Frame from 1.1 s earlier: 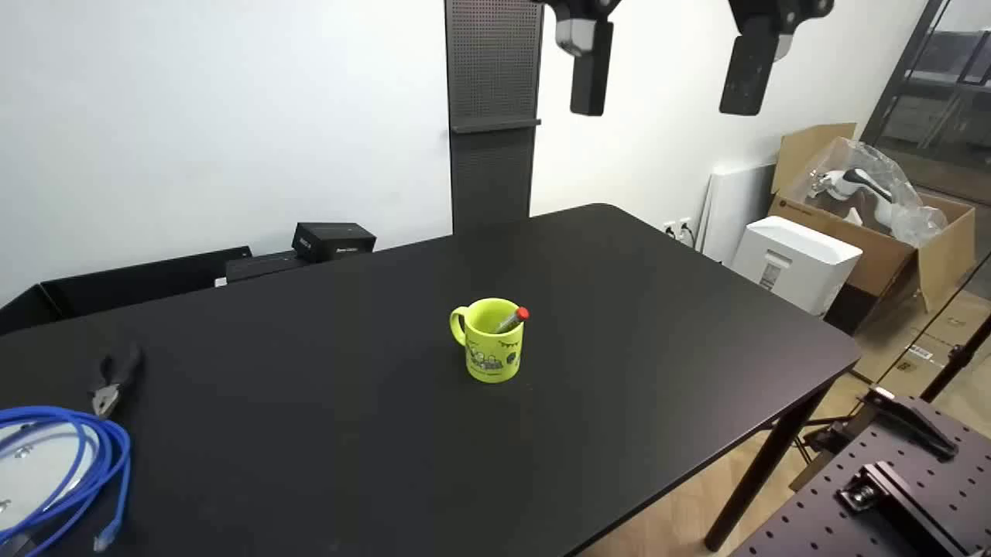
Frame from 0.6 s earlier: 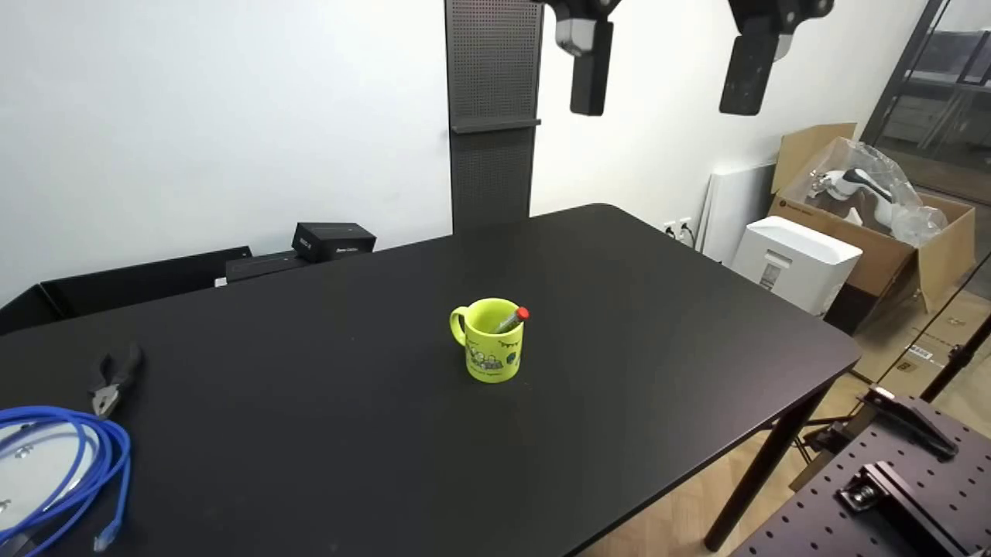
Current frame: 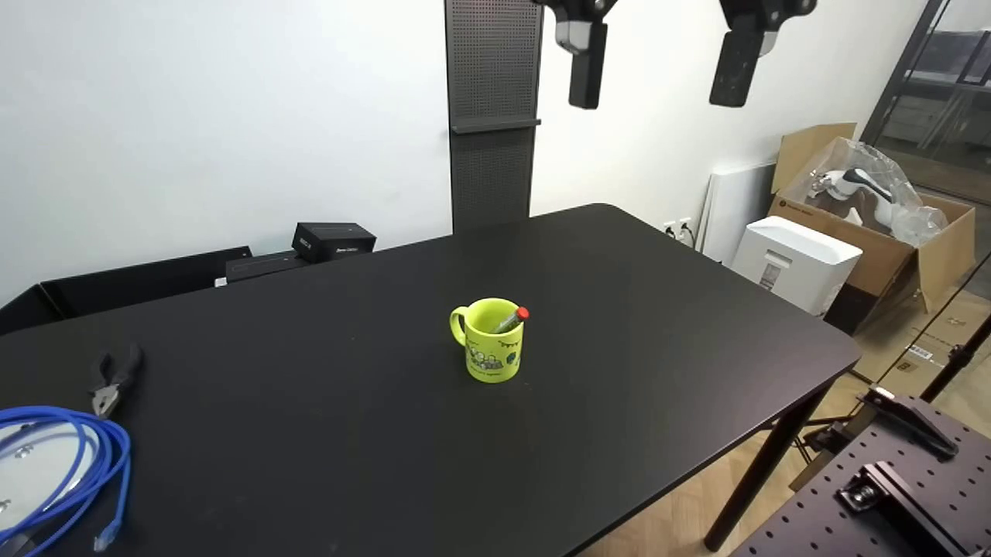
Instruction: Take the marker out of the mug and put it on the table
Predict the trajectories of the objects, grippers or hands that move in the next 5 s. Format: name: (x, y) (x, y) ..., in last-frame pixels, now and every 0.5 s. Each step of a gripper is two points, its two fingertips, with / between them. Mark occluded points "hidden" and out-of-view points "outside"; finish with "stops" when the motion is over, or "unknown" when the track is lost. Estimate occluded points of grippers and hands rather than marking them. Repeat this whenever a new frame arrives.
gripper: (718, 102)/(586, 103) (646, 83)/(553, 95) (582, 140)/(513, 155) (564, 182)/(515, 202) (556, 194)/(509, 215) (519, 186)/(476, 214) (523, 226)/(484, 256) (542, 263)/(506, 294) (548, 291)/(513, 324) (545, 298)/(512, 331) (537, 308)/(513, 331)

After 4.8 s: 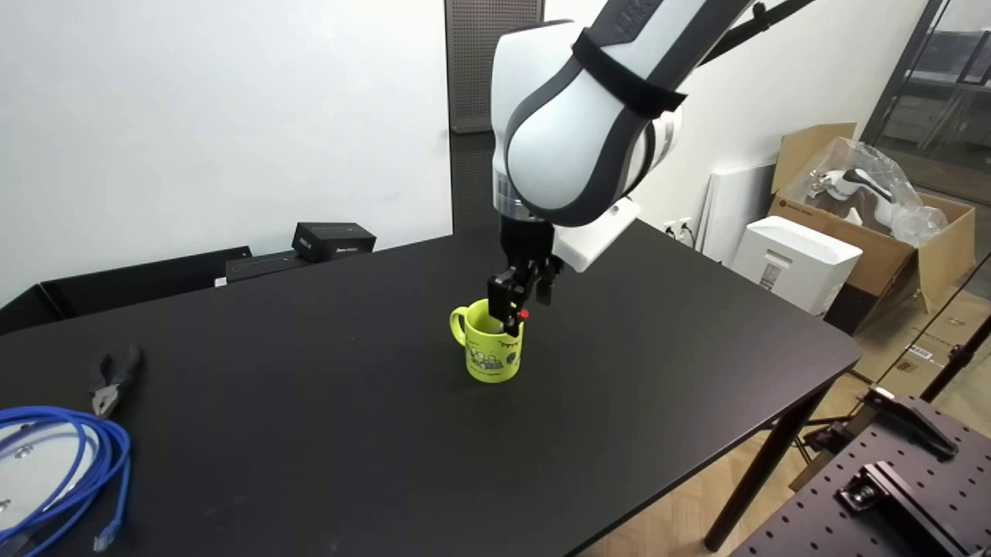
grey marker with red cap: (502, 333) (502, 333) (498, 329) (492, 300) (491, 251) (491, 229) (499, 223) (511, 236) (506, 252) (504, 270) (517, 310)
gripper: (542, 302)/(512, 332) (528, 316)/(516, 329) (524, 316)/(515, 324) (514, 283)/(505, 292) (517, 226)/(509, 236) (524, 207)/(515, 216) (529, 208)/(519, 214) (553, 218)/(543, 222) (529, 246)/(519, 248) (535, 260)/(527, 261) (543, 278)/(533, 279)

